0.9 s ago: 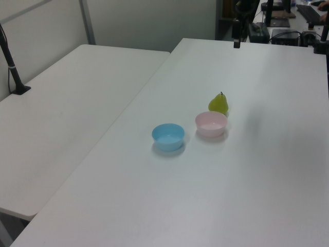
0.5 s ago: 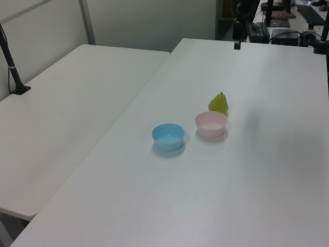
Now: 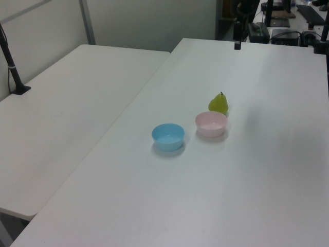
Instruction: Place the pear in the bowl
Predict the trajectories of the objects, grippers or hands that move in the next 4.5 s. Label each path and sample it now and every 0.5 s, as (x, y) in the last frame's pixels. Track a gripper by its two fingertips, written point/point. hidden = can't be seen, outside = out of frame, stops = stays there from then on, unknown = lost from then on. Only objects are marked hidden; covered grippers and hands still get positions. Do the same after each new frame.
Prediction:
green pear: (218, 105) (218, 105) (218, 105) (219, 105) (219, 103) (218, 99) (213, 95) (208, 106) (208, 117) (211, 121)
gripper: (242, 39)/(237, 49) (236, 59)/(233, 70) (225, 82)/(223, 94) (223, 92)/(222, 105) (223, 96)/(222, 108) (222, 98)/(222, 107) (216, 81)/(215, 89) (208, 98)/(207, 108) (211, 111)/(210, 120) (213, 108)/(212, 123)

